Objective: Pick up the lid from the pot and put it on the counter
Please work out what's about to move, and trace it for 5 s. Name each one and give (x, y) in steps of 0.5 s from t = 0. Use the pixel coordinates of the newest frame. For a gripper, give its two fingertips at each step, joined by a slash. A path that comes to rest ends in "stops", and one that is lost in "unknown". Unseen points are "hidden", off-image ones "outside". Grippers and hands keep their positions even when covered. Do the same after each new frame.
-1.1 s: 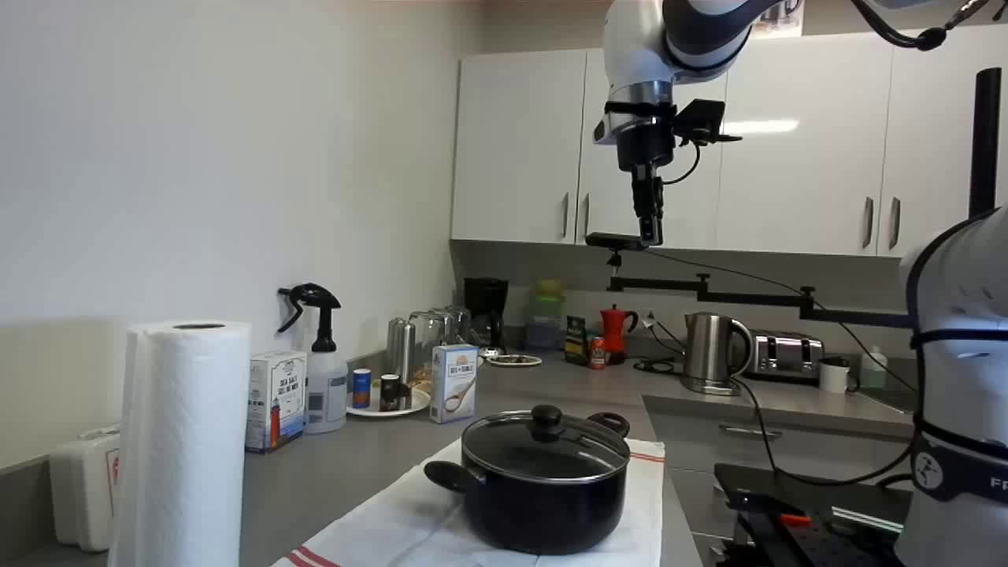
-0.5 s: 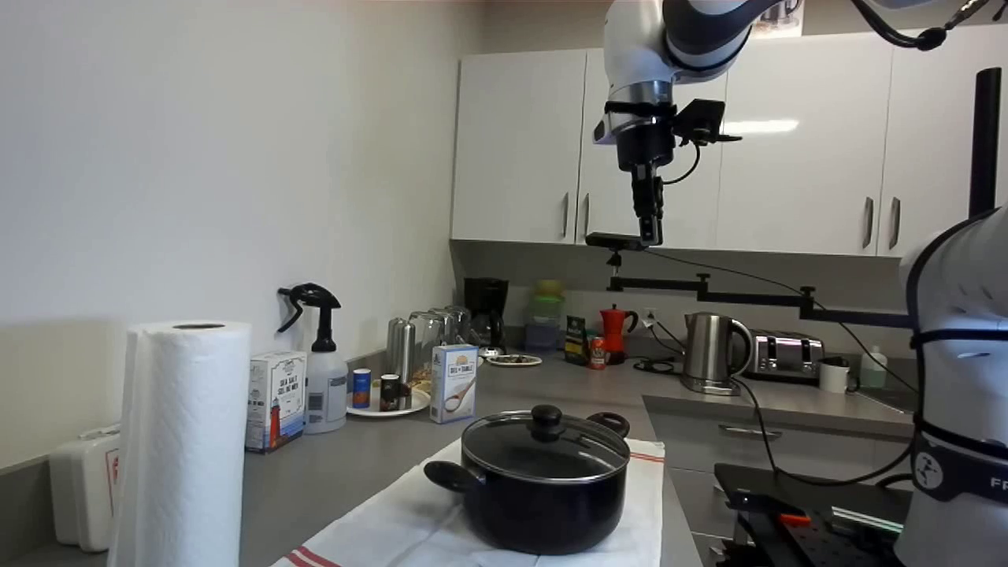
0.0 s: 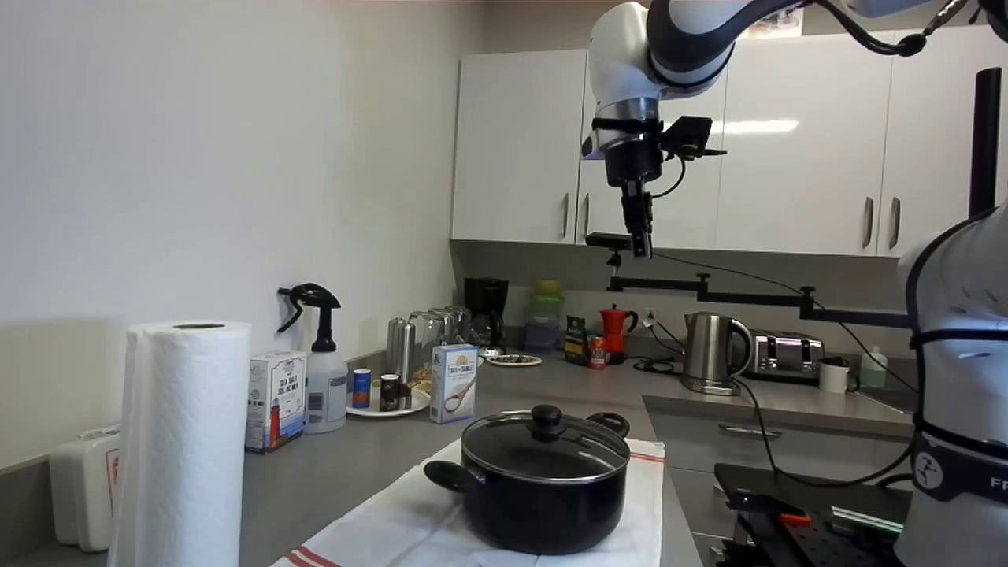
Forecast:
glass pot lid with black knob: (545, 444) (545, 444) (545, 444) (545, 444) (545, 444) (545, 444) (545, 444) (542, 436) (536, 420) (532, 443) (528, 484)
gripper: (644, 260)/(639, 263) (607, 301)/(601, 309) (576, 347)/(567, 355) (566, 385)/(557, 395) (558, 403)/(548, 415) (552, 408)/(544, 422) (548, 415)/(543, 424) (546, 413)/(542, 422) (537, 387)/(536, 396) (530, 402)/(534, 413) (520, 426)/(537, 442)

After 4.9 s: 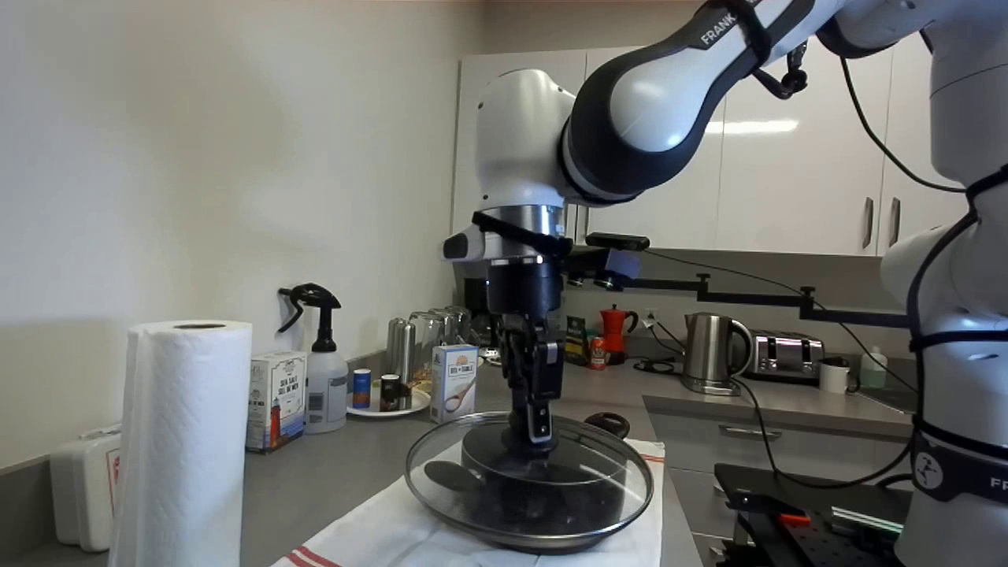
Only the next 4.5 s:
glass pot lid with black knob: (529, 476) (518, 534) (507, 565) (483, 565) (458, 565) stops
gripper: (522, 422)/(537, 437) (504, 475)/(532, 497) (487, 543)/outside (459, 558)/outside outside outside outside outside outside (416, 515)/(472, 553)

